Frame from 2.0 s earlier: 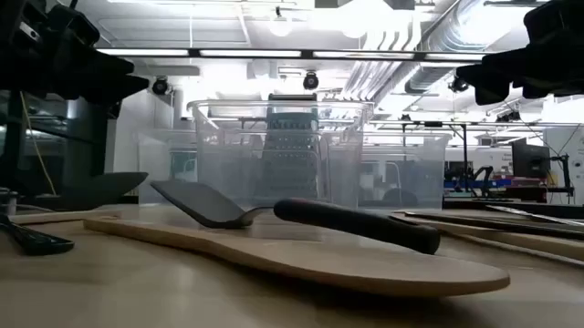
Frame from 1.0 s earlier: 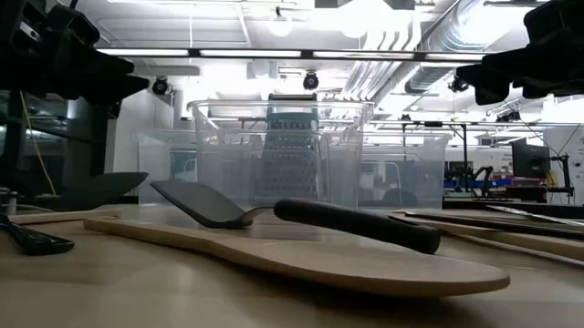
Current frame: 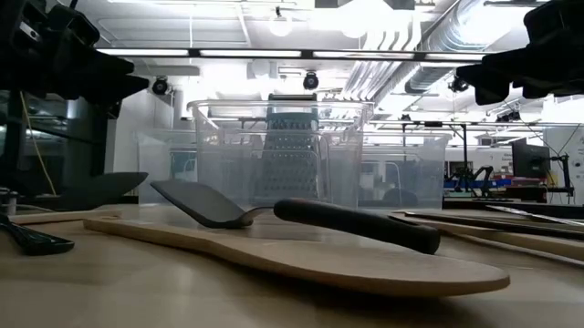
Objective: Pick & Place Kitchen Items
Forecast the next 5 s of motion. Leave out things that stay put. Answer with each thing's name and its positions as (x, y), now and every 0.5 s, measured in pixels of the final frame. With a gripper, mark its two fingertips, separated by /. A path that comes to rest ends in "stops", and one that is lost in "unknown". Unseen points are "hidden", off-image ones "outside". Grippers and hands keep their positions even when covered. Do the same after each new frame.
robot's right gripper: (481, 65)/(457, 75) (481, 65)/(457, 75) (481, 65)/(457, 75) (463, 79)/(448, 83) (457, 86)/(445, 83) (465, 49)/(449, 71) (461, 21)/(448, 57) (447, 44)/(453, 77) (476, 115)/(502, 132) (516, 168)/(557, 173) (525, 212)/(569, 210)

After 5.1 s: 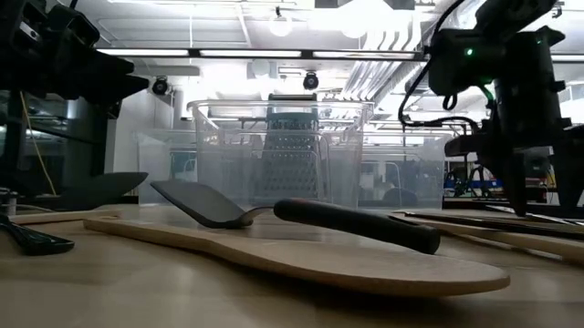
small silver table knife: (535, 216) (535, 216) (529, 217) (531, 218) (518, 190) (461, 120) (415, 77) (397, 75) (396, 102) (395, 129) (395, 152)
robot's right gripper: (524, 214)/(568, 212) (522, 225)/(564, 225) (534, 225)/(547, 225) (539, 224)/(544, 224) (520, 199)/(525, 200) (447, 121)/(450, 123) (397, 46)/(398, 48) (393, 78)/(394, 79) (389, 118)/(390, 118) (387, 131)/(387, 131) (385, 150)/(386, 150)

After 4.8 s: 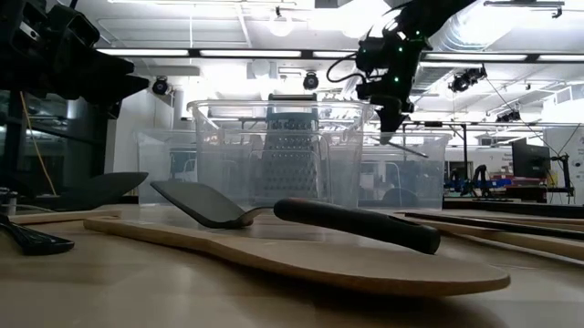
small silver table knife: (394, 145) (397, 162) (396, 172) (394, 173) (394, 173) (394, 176) (394, 196) (394, 204) stops
robot's right gripper: (385, 143)/(386, 143) (387, 161)/(388, 161) (387, 171)/(388, 171) (386, 171)/(388, 172) (386, 171)/(388, 172) (386, 171)/(388, 172) (385, 171)/(388, 172) (382, 159)/(388, 160) (376, 121)/(383, 124) (397, 83)/(400, 92) (465, 77)/(458, 90)

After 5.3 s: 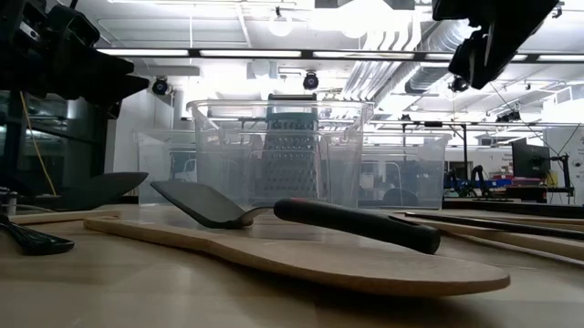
long dark metal knife: (506, 225) (506, 225) (506, 225) (509, 226) (512, 226) (515, 227) (517, 228) (517, 228) (497, 169) (477, 109) (452, 58)
robot's right gripper: (488, 72)/(477, 88) (506, 98)/(493, 118) (580, 162)/(548, 177) (579, 214)/(549, 220) (571, 233)/(544, 234) (567, 236)/(541, 235) (573, 242)/(545, 240) (558, 258)/(541, 254) (553, 256)/(550, 255) (496, 159)/(494, 162) (396, 44)/(396, 49)

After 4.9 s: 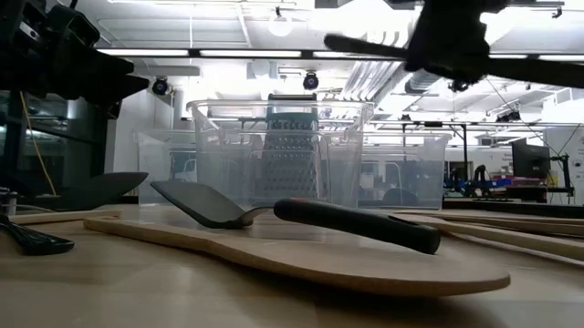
long dark metal knife: (461, 62) (416, 41) (390, 48) (382, 87) (384, 136) (382, 151) (391, 158) (391, 161) (391, 166) (391, 168) (391, 171)
robot's right gripper: (408, 60)/(408, 65) (370, 20)/(370, 23) (370, 36)/(370, 37) (370, 81)/(370, 81) (368, 130)/(368, 129) (368, 148)/(368, 148) (374, 152)/(376, 152) (374, 154)/(375, 154) (368, 159)/(370, 159) (371, 161)/(372, 161) (372, 162)/(374, 161)

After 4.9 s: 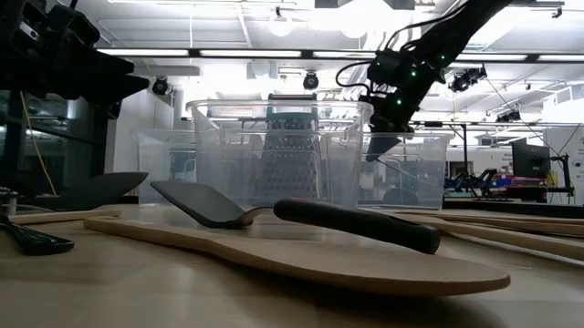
long dark metal knife: (391, 168) (391, 194) (391, 203) stops
robot's right gripper: (372, 162)/(374, 161) (372, 157)/(376, 157) (374, 123)/(378, 124) (415, 98)/(418, 102) (475, 113)/(478, 127) (502, 155)/(506, 163) (530, 185)/(537, 188) outside outside outside/(582, 220) outside

